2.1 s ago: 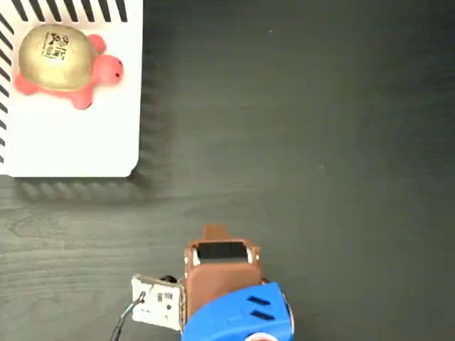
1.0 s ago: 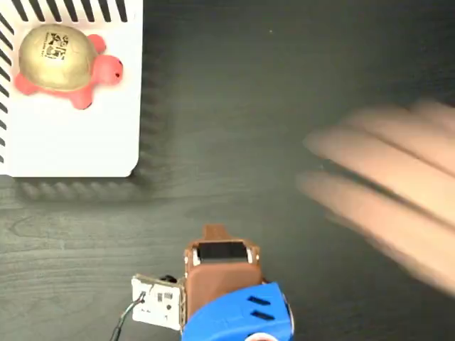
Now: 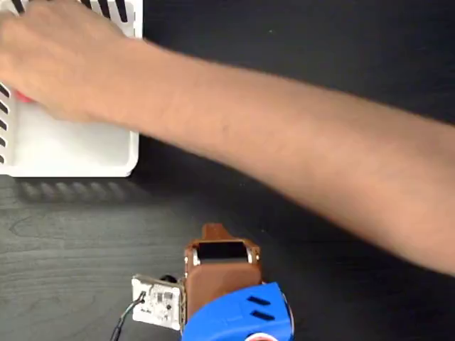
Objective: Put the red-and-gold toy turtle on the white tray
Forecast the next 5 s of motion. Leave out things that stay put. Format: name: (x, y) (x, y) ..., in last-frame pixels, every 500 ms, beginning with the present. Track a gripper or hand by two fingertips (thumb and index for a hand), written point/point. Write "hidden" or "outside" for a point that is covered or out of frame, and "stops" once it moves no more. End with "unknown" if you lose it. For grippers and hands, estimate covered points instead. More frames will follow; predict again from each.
red-and-gold toy turtle: (64, 68) (153, 14) hidden hidden hidden hidden hidden hidden hidden hidden hidden
human hand: (48, 94)/(14, 57) (114, 51)/(100, 11) outside outside outside outside outside outside outside outside outside

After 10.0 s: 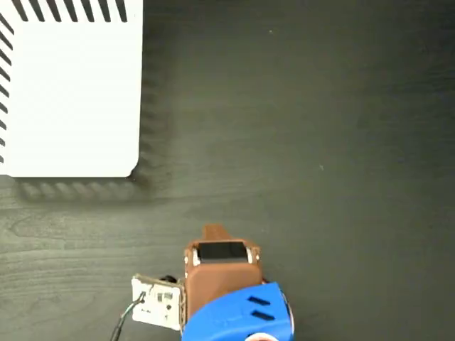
red-and-gold toy turtle: hidden hidden hidden hidden hidden hidden hidden (411, 142) (390, 130) (379, 124) (379, 124)

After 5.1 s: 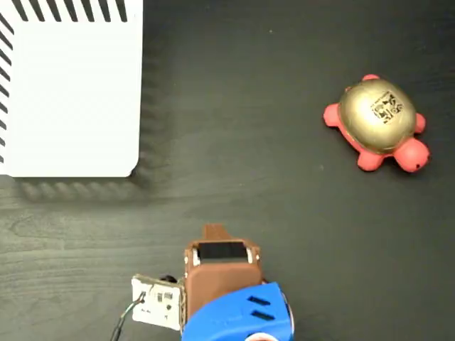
red-and-gold toy turtle: (379, 124) (379, 124) (379, 124) (379, 124) (379, 124) (379, 124) (379, 124) (379, 124) (379, 124) (381, 119) (394, 90)
robot gripper: (214, 226)/(215, 234) (209, 223)/(210, 232) (225, 197)/(225, 205) (285, 144)/(282, 152) (339, 117)/(334, 127) (373, 115)/(363, 133) (388, 102)/(366, 142) (393, 93)/(366, 140) (391, 93)/(365, 141) (392, 88)/(368, 136) (404, 56)/(381, 108)

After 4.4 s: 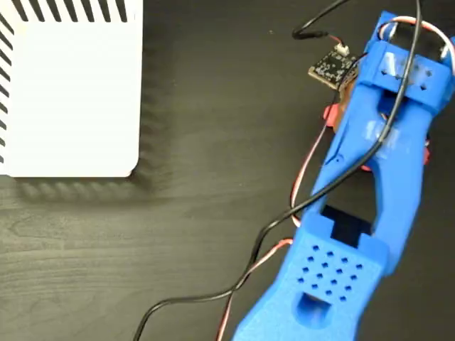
red-and-gold toy turtle: (379, 124) (391, 95) (404, 66) hidden (57, 48) (71, 69) (76, 75) stops
robot gripper: (390, 94)/(365, 141) (402, 62)/(378, 114) (414, 30)/(391, 86) (230, 2)/(232, 44) (60, 7)/(71, 71) (55, 37)/(64, 94) (61, 44)/(69, 100) (57, 41)/(68, 106) (53, 37)/(66, 111) (107, 70)/(116, 117) (171, 109)/(175, 123)

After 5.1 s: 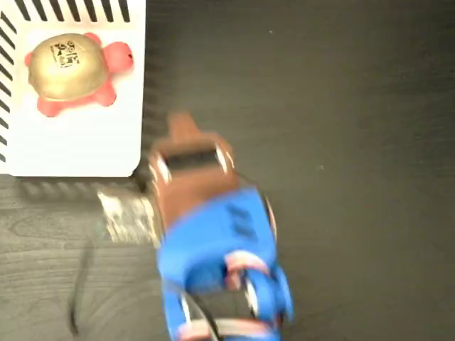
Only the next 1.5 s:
robot gripper: (179, 114)/(183, 124) (194, 152)/(196, 162) (208, 191)/(210, 200) (220, 222)/(221, 230)

